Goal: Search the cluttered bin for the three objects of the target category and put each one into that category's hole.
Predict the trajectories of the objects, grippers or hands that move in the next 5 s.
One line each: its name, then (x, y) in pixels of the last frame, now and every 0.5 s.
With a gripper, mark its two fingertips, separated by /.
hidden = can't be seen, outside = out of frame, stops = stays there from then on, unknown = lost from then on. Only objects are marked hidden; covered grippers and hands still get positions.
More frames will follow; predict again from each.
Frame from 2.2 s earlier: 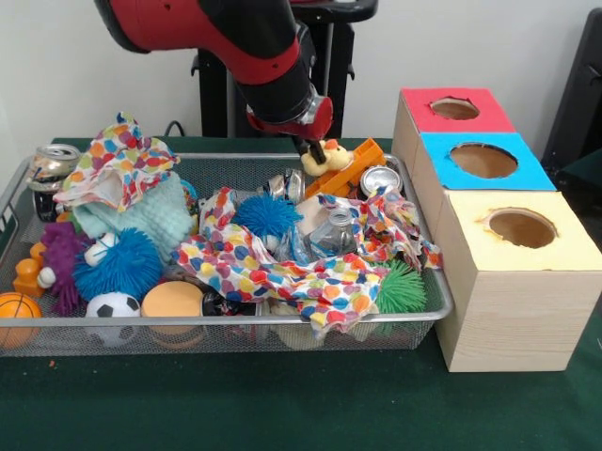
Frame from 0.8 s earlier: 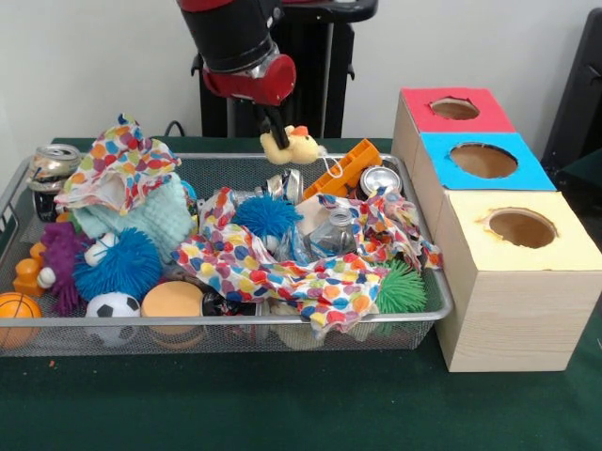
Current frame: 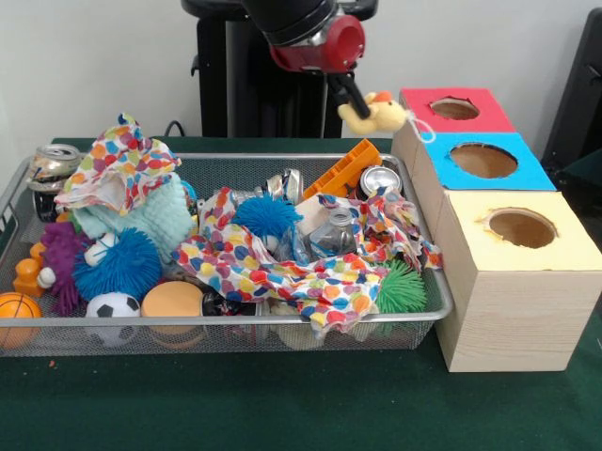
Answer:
yellow plush duck: (373, 114) (422, 101) (447, 90) (458, 85) (467, 81) (475, 81) (476, 87) (470, 95) (461, 97) (457, 93) (456, 87)
gripper: (363, 114)/(362, 114) (413, 101)/(411, 101) (438, 92)/(436, 92) (444, 89)/(443, 89) (453, 85)/(452, 85) (464, 84)/(462, 84) (461, 97)/(459, 97) (453, 99)/(452, 99) (444, 100)/(442, 100) (443, 100)/(441, 99) (442, 89)/(441, 89)

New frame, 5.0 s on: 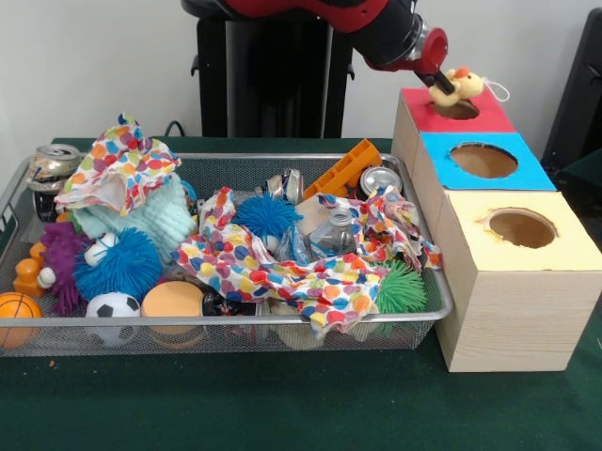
yellow plush duck: (456, 87) (458, 86) (459, 101) stops
gripper: (442, 92)/(441, 92) (457, 80)/(434, 80) (462, 78)/(438, 78) (462, 78)/(438, 77) (450, 74)/(426, 73) (419, 67)/(393, 65) (382, 97)/(354, 95) (339, 132)/(310, 129) (291, 156)/(262, 151) (264, 167)/(234, 161) (251, 190)/(220, 184)

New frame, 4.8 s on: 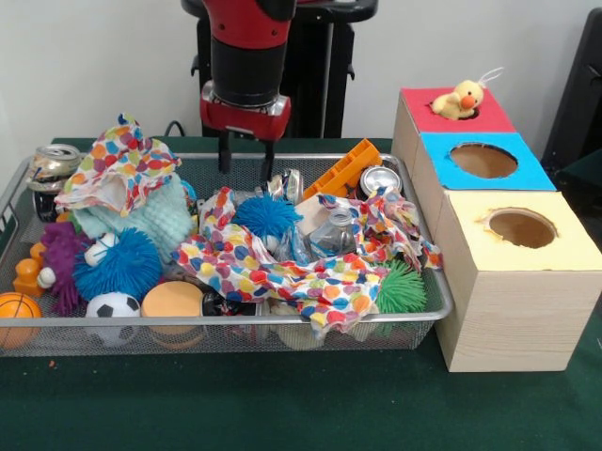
blue spiky ball: (266, 221) (266, 221) (263, 225) (259, 227) (254, 227) (252, 227) (249, 228) stops
crumpled polka-dot paper: (119, 167) (119, 167) (117, 167) (112, 167) (107, 169) (104, 172) (99, 176) (89, 183) (82, 188) (81, 192) (79, 195)
gripper: (257, 180)/(226, 173) (243, 207)/(212, 201) (229, 237)/(198, 232) (216, 256)/(185, 252) (207, 260)/(176, 257) (205, 260)/(174, 259) (201, 263)/(170, 262) (201, 271)/(168, 272) (195, 281)/(161, 283) (180, 288)/(174, 288) (174, 292)/(173, 292)

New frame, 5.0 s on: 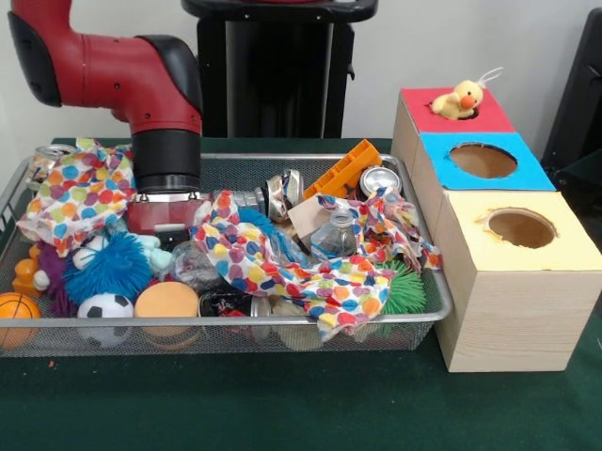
multicolored spiky caterpillar toy: hidden hidden (256, 210) (262, 207) (269, 196) (278, 179) (287, 163) (290, 149) (287, 126) (259, 113) (230, 116)
blue spiky ball: (247, 232) (250, 231) (281, 228) (289, 222) (291, 218) (287, 217) (281, 216) (281, 207) (287, 192) (283, 180) (276, 175)
crushed silver can: (283, 194) (284, 194) (292, 191) (300, 187) (307, 185) (314, 182) (321, 177) (333, 168) (358, 151) (346, 167) (332, 181)
crumpled polka-dot paper: (79, 195) (77, 195) (92, 193) stops
gripper: (174, 292)/(173, 292) (182, 281)/(182, 281) (242, 248)/(242, 248) (266, 237)/(266, 237) (265, 219)/(264, 219) (270, 201)/(270, 201) (280, 179)/(280, 179) (287, 169)/(287, 169) (282, 148)/(282, 148) (241, 119)/(240, 119) (215, 125)/(215, 125)

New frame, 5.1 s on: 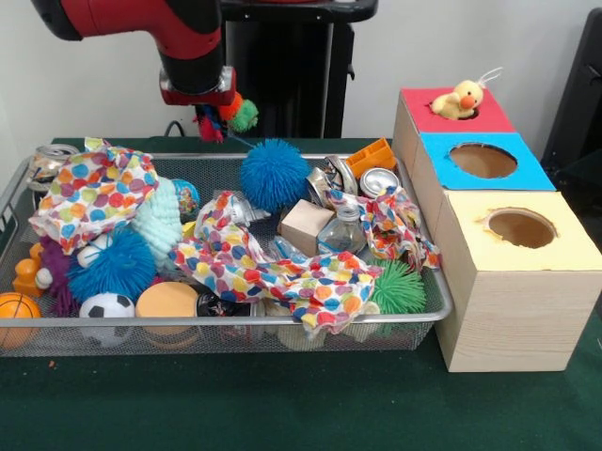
multicolored spiky caterpillar toy: (226, 117) (213, 129) (209, 143) (203, 162) (202, 165) stops
blue spiky ball: (275, 175) (268, 176) (259, 178) (280, 191) stops
gripper: (211, 127)/(211, 127) (196, 139)/(196, 139) (201, 155)/(184, 155) (201, 158)/(174, 159) (200, 156)/(173, 157) (209, 146)/(182, 145) (205, 140)/(178, 137) (212, 139)/(185, 137) (232, 137)/(206, 136) (237, 125)/(212, 124) (227, 122)/(201, 122)

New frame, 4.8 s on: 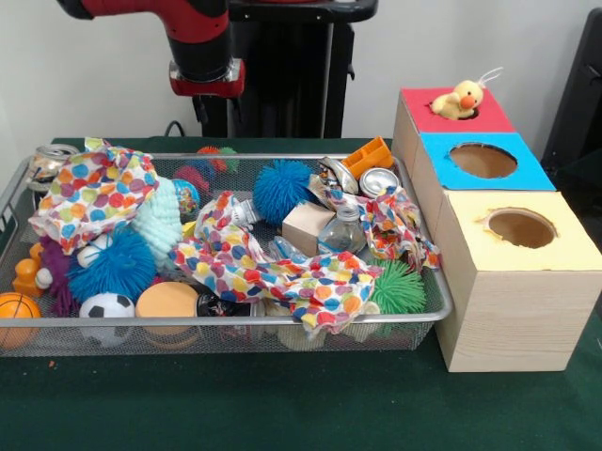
gripper: (232, 123)/(206, 123) (221, 126)/(195, 126) (220, 141)/(194, 141) (225, 148)/(200, 148) (230, 146)/(206, 147) (223, 154)/(199, 154) (219, 158)/(194, 158) (204, 158)/(179, 157) (210, 136)/(189, 133) (240, 120)/(220, 119) (247, 130)/(226, 131)

